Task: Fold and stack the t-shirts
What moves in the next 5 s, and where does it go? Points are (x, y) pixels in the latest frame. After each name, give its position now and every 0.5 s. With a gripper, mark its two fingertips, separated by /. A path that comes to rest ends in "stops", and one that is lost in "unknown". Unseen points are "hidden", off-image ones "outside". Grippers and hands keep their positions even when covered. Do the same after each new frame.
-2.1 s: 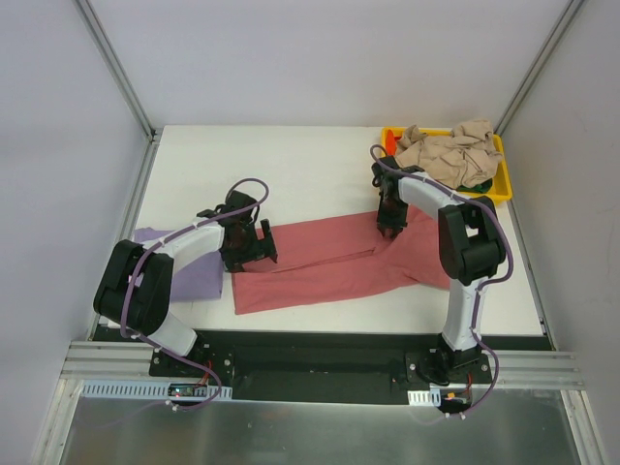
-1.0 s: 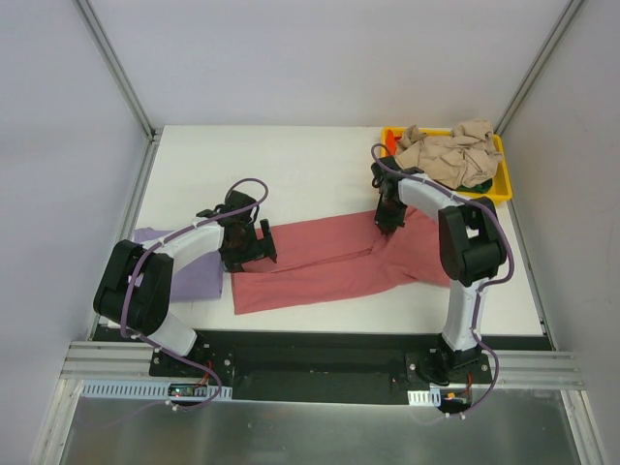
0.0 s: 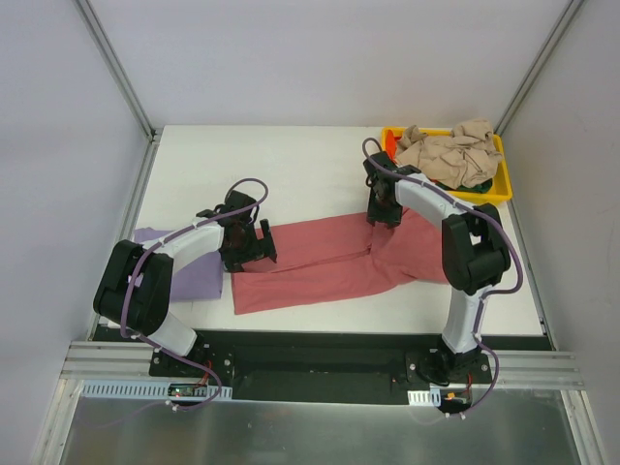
pink t-shirt: (351, 256) (350, 256) (350, 256) (350, 256) (350, 256) (348, 258) (348, 259) (345, 256) (320, 262) (303, 258) (301, 256)
robot's left gripper: (245, 270)/(275, 259) (244, 270)/(273, 259) (244, 270)/(273, 259) (244, 270)/(273, 259) (244, 270)/(273, 259) (244, 270)/(273, 259) (242, 270)/(272, 260) (253, 269)/(284, 262) (255, 313)/(288, 308) (262, 318)/(294, 314) (264, 314)/(297, 311)
robot's right gripper: (376, 224)/(388, 226) (370, 225)/(385, 226) (377, 227)/(382, 227) (391, 228)/(391, 228) (377, 223)/(377, 223) (355, 226)/(375, 225) (373, 220)/(404, 227) (377, 232)/(406, 241) (329, 232)/(357, 231) (295, 218)/(321, 213) (320, 212)/(348, 209)

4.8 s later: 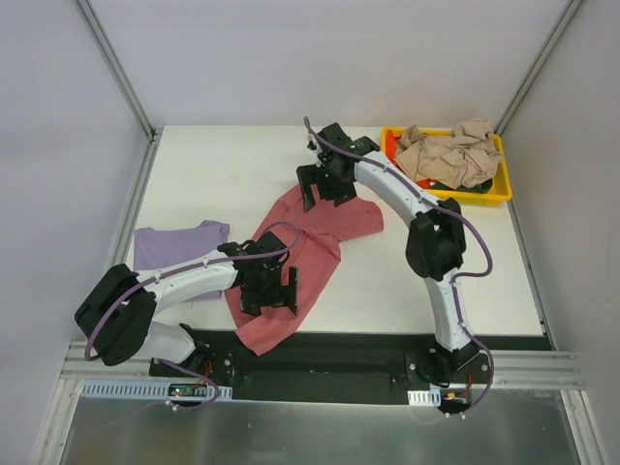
pink t-shirt: (300, 258) (301, 252) (301, 247) (301, 247) (300, 249) (311, 245) (314, 241) (309, 242) (315, 235) stops
robot's left gripper: (265, 315)/(297, 312) (260, 302)/(293, 301) (260, 282)/(293, 281) (256, 249)/(289, 245) (249, 286)/(281, 281) (275, 283)/(305, 276) (293, 285)/(321, 278) (291, 287)/(319, 280) (291, 281)/(320, 276) (275, 277)/(304, 273) (250, 319)/(274, 312)
robot's right gripper: (308, 211)/(336, 205) (321, 227)/(348, 225) (332, 199)/(358, 203) (323, 209)/(352, 207) (306, 249)/(334, 242) (318, 218)/(345, 218) (311, 203)/(336, 204) (296, 212)/(321, 211) (321, 191)/(345, 194) (317, 205)/(343, 197) (337, 322)/(357, 297)

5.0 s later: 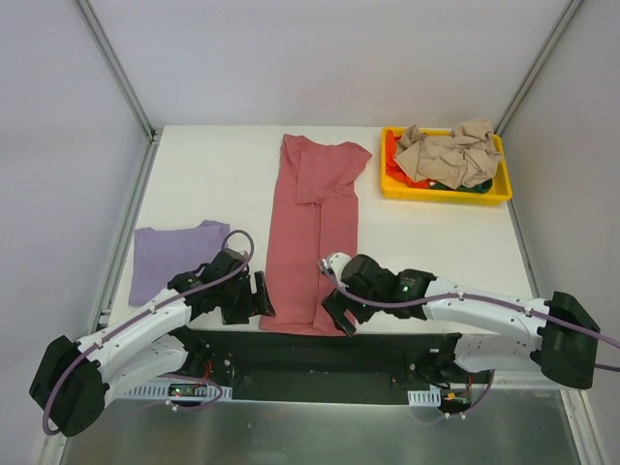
pink t-shirt: (314, 233) (314, 233) (315, 235) (316, 237) (318, 229) (319, 211) (320, 207) stops
robot's left gripper: (251, 319)/(274, 313) (259, 323)/(270, 320) (267, 324)/(267, 324) (267, 332)/(267, 332) (281, 288)/(281, 288) (281, 236)/(281, 236) (280, 217)/(280, 217) (282, 211)/(283, 211) (258, 211)/(287, 201) (252, 259)/(277, 249) (272, 259)/(273, 259)
robot's right gripper: (337, 325)/(357, 301) (335, 335)/(353, 316) (344, 334)/(350, 329) (348, 343)/(348, 343) (343, 305)/(343, 305) (353, 248)/(353, 248) (356, 225)/(356, 225) (357, 221)/(358, 221) (348, 218)/(377, 213) (339, 275)/(367, 264) (346, 273)/(375, 274)

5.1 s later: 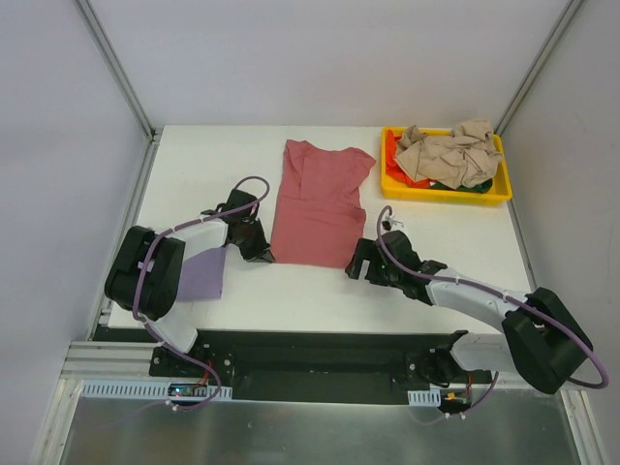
pink t-shirt: (321, 204) (322, 203) (322, 203) (321, 217) (320, 252) (317, 274) (314, 274) (316, 270) (323, 264) stops
robot's left gripper: (274, 259)/(274, 259) (276, 258)/(276, 258) (276, 258)/(276, 258) (271, 269)/(271, 269) (254, 276)/(254, 276) (241, 271)/(241, 271) (252, 251)/(252, 251) (262, 231)/(262, 230) (247, 224)/(272, 214) (257, 233)/(285, 223) (270, 246)/(290, 240)
robot's right gripper: (346, 269)/(374, 275) (346, 261)/(361, 270) (349, 258)/(356, 264) (354, 273)/(354, 273) (344, 314)/(344, 314) (347, 314)/(347, 314) (359, 282)/(359, 282) (365, 257)/(366, 257) (361, 232)/(371, 240) (365, 247)/(389, 256) (357, 259)/(378, 265)

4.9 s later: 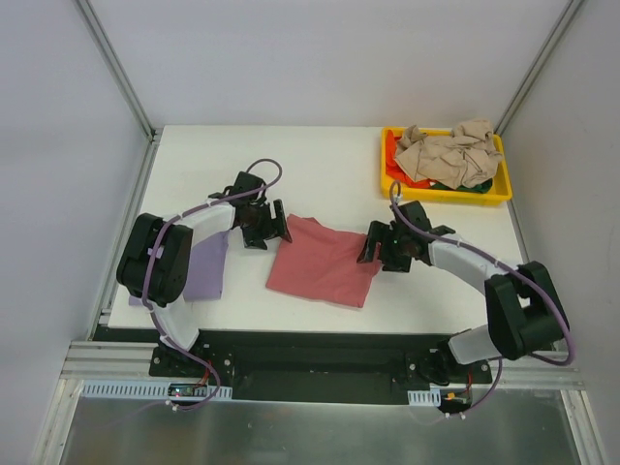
pink t-shirt: (323, 263) (314, 262) (309, 261) (309, 261) (309, 261) (310, 261) (295, 261) (253, 263) (222, 255) (189, 244) (182, 249)
robot's left gripper: (269, 246)/(291, 239) (275, 247)/(291, 241) (272, 249)/(291, 242) (267, 253)/(290, 244) (256, 259)/(284, 249) (276, 252)/(289, 249) (267, 249)/(268, 249) (225, 244)/(225, 244) (203, 225)/(204, 225) (177, 209)/(178, 209) (178, 219)/(179, 220)
robot's right gripper: (359, 260)/(382, 267) (344, 250)/(355, 253) (343, 247)/(343, 247) (345, 253)/(346, 254) (350, 245)/(361, 251) (362, 252)/(380, 258) (395, 249)/(419, 257) (401, 257)/(428, 265) (407, 261)/(436, 270) (410, 266)/(439, 276) (409, 267)/(439, 277)

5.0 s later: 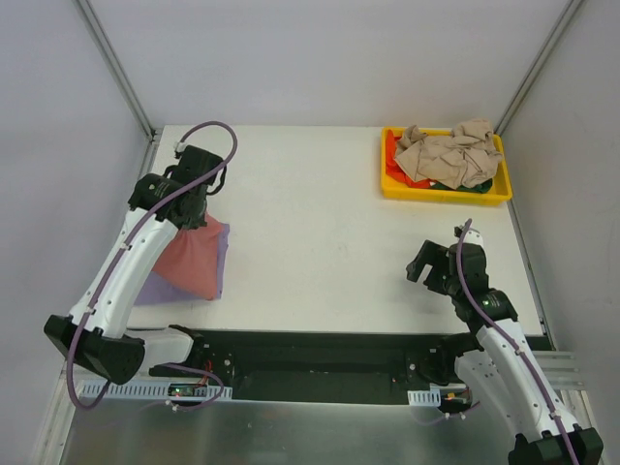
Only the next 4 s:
pink t-shirt: (183, 250) (188, 246) (189, 232) (191, 233) (190, 246) (186, 253) (181, 255) stops
robot's left gripper: (181, 220)/(182, 220) (180, 220)/(181, 220) (187, 206)/(188, 206) (186, 211)/(187, 211) (166, 221)/(167, 222) (157, 227)/(158, 228) (133, 236)/(165, 239) (150, 201)/(186, 187) (219, 248)/(246, 245)
robot's right gripper: (409, 267)/(439, 277) (410, 268)/(440, 279) (410, 269)/(440, 280) (412, 267)/(442, 278) (412, 268)/(442, 279) (413, 269)/(443, 280) (413, 270)/(443, 281) (417, 267)/(447, 280) (421, 258)/(450, 272)

